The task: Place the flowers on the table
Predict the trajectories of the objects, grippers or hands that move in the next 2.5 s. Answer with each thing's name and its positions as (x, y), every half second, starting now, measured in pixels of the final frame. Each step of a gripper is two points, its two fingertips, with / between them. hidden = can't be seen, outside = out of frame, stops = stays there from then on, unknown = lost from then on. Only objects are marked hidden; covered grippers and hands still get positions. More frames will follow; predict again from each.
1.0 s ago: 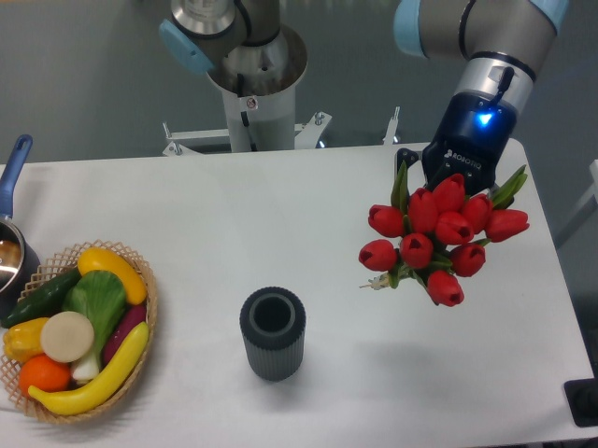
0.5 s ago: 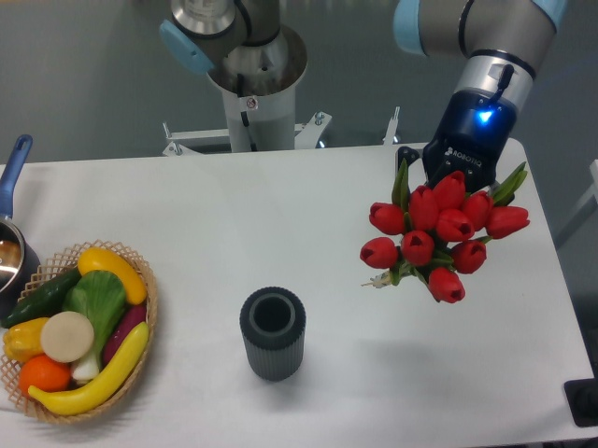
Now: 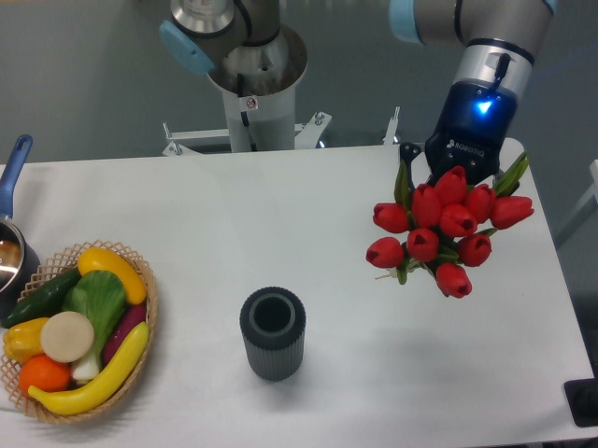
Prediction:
red tulip bouquet: (444, 230) (426, 245) (409, 263) (407, 298) (408, 326) (412, 336)
gripper: (446, 248)/(413, 236) (440, 253)/(412, 245) (435, 256)/(412, 247) (434, 281)/(413, 271) (437, 308)/(415, 295) (465, 300)/(415, 276)

